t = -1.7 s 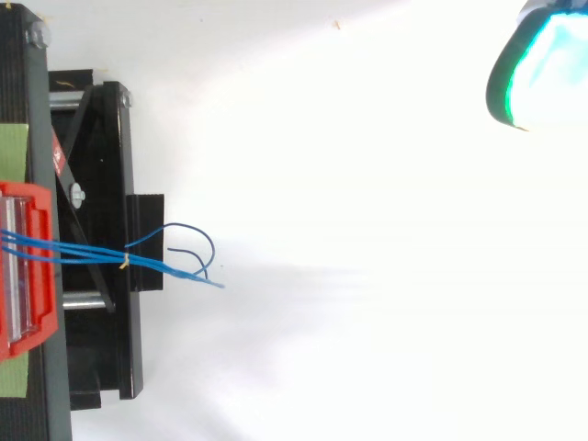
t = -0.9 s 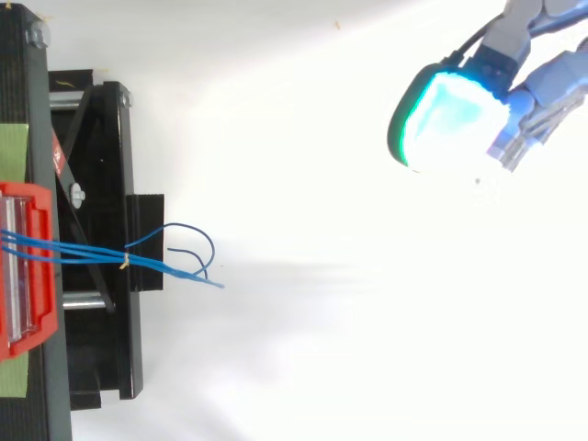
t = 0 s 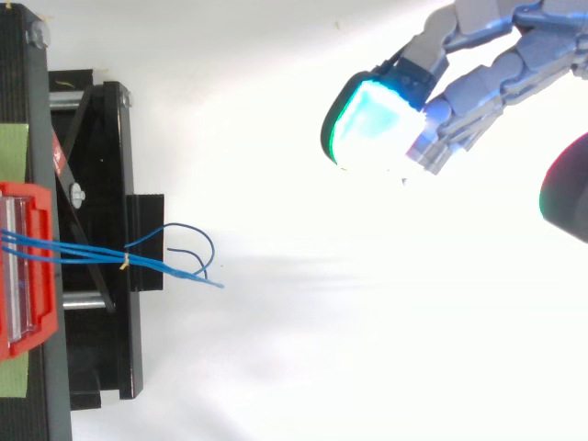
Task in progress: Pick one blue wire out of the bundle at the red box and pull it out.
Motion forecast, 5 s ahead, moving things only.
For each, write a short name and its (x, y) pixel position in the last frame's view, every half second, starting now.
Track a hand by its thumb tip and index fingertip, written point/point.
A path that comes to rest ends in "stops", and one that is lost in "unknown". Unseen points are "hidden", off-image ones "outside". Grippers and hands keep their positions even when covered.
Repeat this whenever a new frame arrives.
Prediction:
robot hand: (542, 198)/(345, 163) (449, 223)/(299, 176) (388, 245)/(261, 187) (334, 265)/(225, 198) (289, 270)/(199, 202) (251, 264)/(180, 201) (224, 268)/(162, 207) (203, 280)/(142, 217) (176, 294)/(122, 230) (161, 315)/(114, 253) (142, 319)/(98, 268)

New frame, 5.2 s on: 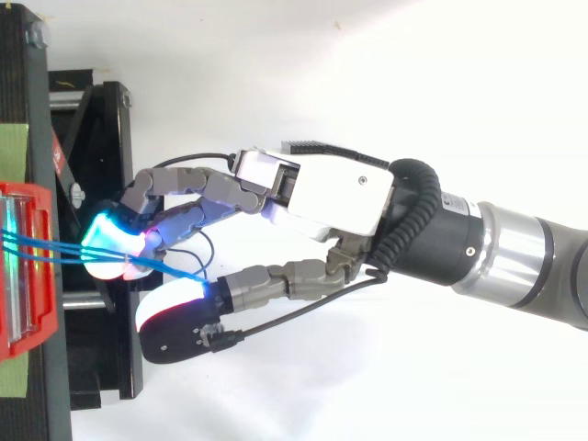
robot hand: (140, 322)/(96, 272) (136, 313)/(93, 277) (154, 296)/(119, 271) (152, 289)/(118, 268) (150, 281)/(117, 264) (146, 282)/(115, 262) (142, 287)/(111, 260) (138, 293)/(108, 259) (141, 293)/(111, 260) (145, 291)/(115, 264) (143, 292)/(115, 275)

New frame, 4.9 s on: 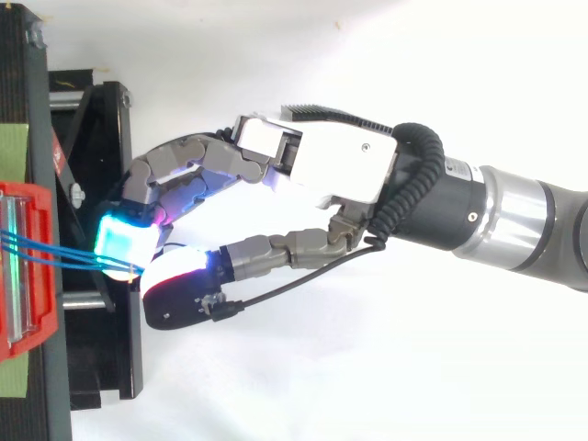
single blue wire: (132, 266) (135, 267) (137, 268) (137, 268) (138, 265) (141, 262) (145, 261) (142, 267) (141, 266) (142, 264) (147, 261)
blue wire bundle: (123, 267) (126, 271) (128, 273) (129, 274) (130, 273) (131, 271) (135, 270) (133, 278) stops
robot hand: (142, 288)/(114, 274) (145, 307)/(121, 282) (143, 310)/(125, 286) (141, 308)/(124, 289) (145, 311)/(125, 286) (153, 314)/(128, 280) (143, 302)/(127, 279) (146, 313)/(131, 289) (146, 316)/(133, 291) (146, 314)/(133, 292) (143, 297)/(120, 285)

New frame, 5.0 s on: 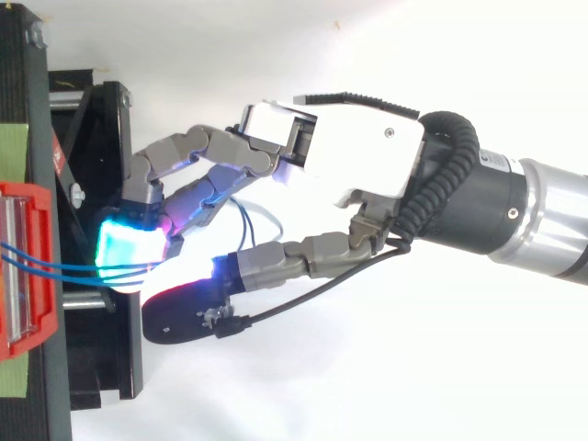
single blue wire: (147, 261) (150, 266) (151, 269) (150, 270) (152, 269) (149, 274) (152, 266) (152, 266) (150, 264) (152, 262) (153, 258)
blue wire bundle: (133, 275) (136, 280) (136, 285) (135, 286) (136, 286) (132, 292) (136, 289) (134, 296) (133, 295) (128, 296) (120, 295)
robot hand: (143, 297)/(120, 285) (142, 302)/(120, 287) (141, 306)/(121, 288) (144, 311)/(123, 289) (137, 300)/(122, 289) (145, 317)/(126, 295) (135, 295)/(128, 290) (133, 298)/(131, 299) (135, 300)/(131, 297) (139, 306)/(129, 295) (138, 292)/(126, 292)

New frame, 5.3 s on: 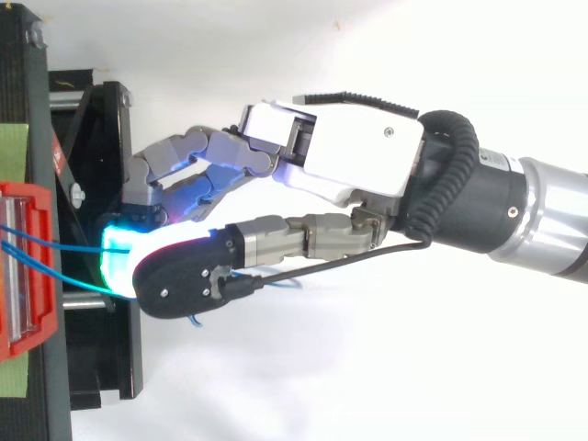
single blue wire: (153, 254) (153, 254) (154, 251) (154, 248) (155, 247) (156, 247) (159, 242) (164, 232) (164, 223) stops
robot hand: (131, 269)/(124, 290) (130, 277)/(122, 291) (131, 273)/(129, 290) (131, 264)/(131, 287) (126, 252)/(136, 286) (129, 259)/(138, 285) (136, 260)/(146, 280) (147, 248)/(161, 267) (149, 240)/(165, 254) (150, 243)/(167, 253) (150, 248)/(167, 257)

